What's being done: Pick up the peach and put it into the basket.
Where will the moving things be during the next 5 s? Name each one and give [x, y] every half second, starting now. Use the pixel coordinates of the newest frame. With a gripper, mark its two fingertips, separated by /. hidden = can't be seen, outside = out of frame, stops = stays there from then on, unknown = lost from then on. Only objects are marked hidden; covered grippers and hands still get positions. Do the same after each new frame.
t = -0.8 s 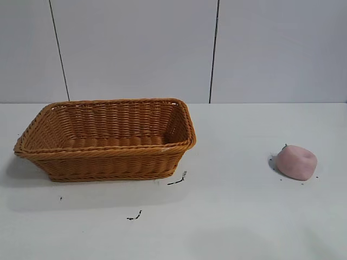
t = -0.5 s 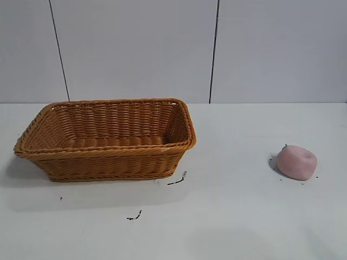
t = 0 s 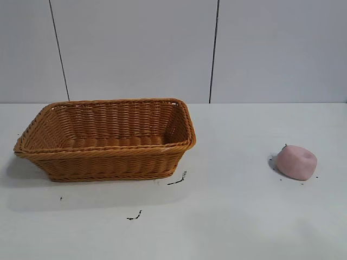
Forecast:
pink plush peach: [297, 162] [297, 162] [297, 161] [299, 153] [301, 146] [296, 124] [253, 55] [165, 70] [139, 131] [137, 136] [135, 140]
black robot gripper: outside outside [307, 120]/[344, 116] [303, 128]/[332, 123] [299, 136]/[319, 130] [290, 126]/[303, 119] [247, 58]/[260, 50] [159, 73]/[171, 66] [133, 134]/[153, 125] [166, 99]/[198, 93] [202, 65]/[244, 62]

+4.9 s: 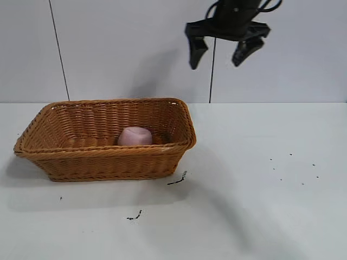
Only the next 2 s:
black robot gripper: [194, 69]/[236, 66] [245, 44]/[286, 41] [296, 19]/[335, 16] outside outside

